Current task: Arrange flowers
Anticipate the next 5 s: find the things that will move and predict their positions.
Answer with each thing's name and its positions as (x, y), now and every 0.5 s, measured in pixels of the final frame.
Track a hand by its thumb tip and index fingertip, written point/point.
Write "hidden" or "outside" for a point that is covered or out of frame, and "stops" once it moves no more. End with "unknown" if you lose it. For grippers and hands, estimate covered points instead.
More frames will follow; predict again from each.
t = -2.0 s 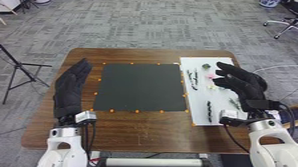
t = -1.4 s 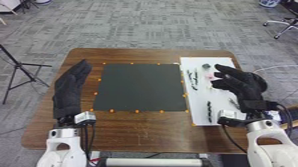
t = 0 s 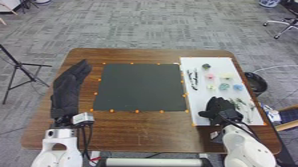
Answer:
single dark green sprig: (210, 112) hidden hidden hidden hidden (211, 111) hidden hidden (210, 91) (176, 86) hidden
left hand: (72, 76)/(85, 60) (71, 76)/(85, 60) (74, 76)/(87, 60) (75, 75)/(89, 60) (76, 75)/(90, 60) (78, 75)/(92, 60) (78, 75)/(93, 60) (75, 74)/(90, 59) (58, 71)/(73, 58) (27, 76)/(41, 65) (31, 72)/(48, 67)
right hand: (199, 114)/(207, 109) (205, 116)/(205, 107) (209, 118)/(207, 110) (209, 117)/(208, 109) (210, 116)/(209, 107) (210, 115)/(210, 106) (208, 117)/(206, 109) (209, 114)/(207, 108) (210, 96)/(208, 92) (176, 91)/(174, 87) (136, 90)/(133, 86)

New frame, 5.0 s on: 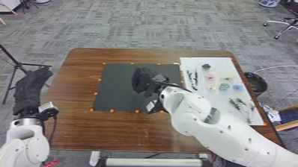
left hand: (31, 72)/(48, 67) (33, 72)/(49, 67) (45, 64)/(61, 59) (53, 71)/(67, 67) (48, 63)/(64, 57) (43, 55)/(62, 48) (38, 48)/(59, 39) (34, 42)/(57, 32) (34, 40)/(58, 30) stops
right hand: (136, 90)/(133, 86) (119, 82)/(115, 76) (113, 95)/(109, 89) (115, 98)/(112, 92) (113, 100)/(110, 94) (110, 102)/(108, 95) (107, 103)/(108, 95) (105, 97)/(112, 89) (109, 100)/(116, 91) (108, 100)/(115, 91) (106, 99)/(113, 90)

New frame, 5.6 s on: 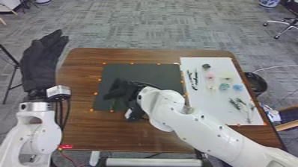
branched leafy green sprig: (242, 108) (242, 108) (242, 108) (242, 108) (242, 108) (241, 108) (237, 100) (204, 76) (152, 79) (131, 90) (132, 93)
left hand: (37, 41)/(61, 30) (28, 47)/(49, 35) (25, 55)/(38, 43) (27, 59)/(39, 48) (29, 61)/(42, 51) (31, 64)/(47, 52) (29, 63)/(44, 52) (15, 64)/(33, 55) (12, 69)/(32, 64) (23, 68)/(42, 63) (25, 67)/(45, 62)
right hand: (103, 97)/(110, 89) (153, 81)/(157, 73) (230, 66)/(236, 60) (245, 86)/(253, 83) (241, 104)/(251, 98) (238, 110)/(244, 104) (238, 101)/(241, 96) (206, 79)/(209, 74) (155, 81)/(157, 76) (134, 91)/(137, 86) (136, 91)/(139, 87)

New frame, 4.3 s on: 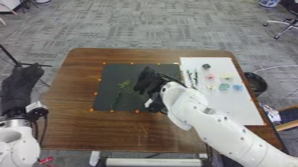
branched leafy green sprig: (132, 86) (130, 94) (132, 92) (130, 95) (131, 97) stops
left hand: (18, 68)/(37, 64) (27, 67)/(46, 62) (24, 67)/(44, 62) (28, 68)/(47, 62) (31, 68)/(49, 61) (33, 68)/(51, 61) (34, 68)/(52, 61) (34, 68)/(52, 61) (34, 68)/(52, 61) (34, 68)/(52, 61) (37, 69)/(53, 62)
right hand: (134, 89)/(137, 84) (134, 92)/(137, 87) (136, 91)/(139, 86) (132, 92)/(136, 88) (127, 89)/(134, 83) (124, 91)/(131, 85) (125, 91)/(132, 86) (128, 82)/(135, 79) (133, 70)/(138, 67) (153, 68)/(154, 61) (171, 74)/(174, 67)

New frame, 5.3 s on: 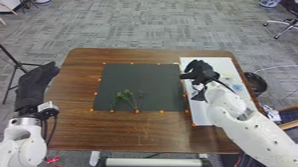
forked dark sprig: (193, 79) (193, 79) (193, 79) (193, 80) (192, 74) (191, 66) (173, 74) (162, 89) (161, 96) stops
left hand: (39, 70)/(54, 62) (40, 69)/(55, 61) (40, 69)/(55, 61) (40, 69)/(56, 62) (41, 69)/(56, 62) (41, 69)/(57, 61) (41, 69)/(57, 61) (42, 69)/(57, 61) (43, 69)/(58, 61) stops
right hand: (180, 77)/(185, 71) (186, 74)/(192, 67) (186, 80)/(193, 73) (191, 84)/(192, 78) (192, 78)/(191, 72) (191, 68)/(190, 64) (173, 76)/(171, 71) (162, 89)/(160, 84) (160, 98)/(159, 92) stops

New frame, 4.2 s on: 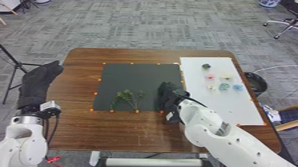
right hand: (161, 101)/(158, 94) (161, 100)/(160, 93) (161, 99)/(161, 91) (161, 95)/(163, 87) (161, 92)/(164, 85) (160, 99)/(162, 92) (159, 99)/(160, 92) (159, 93)/(161, 87) (160, 99)/(161, 93) (165, 89)/(167, 84) (184, 80)/(188, 74)

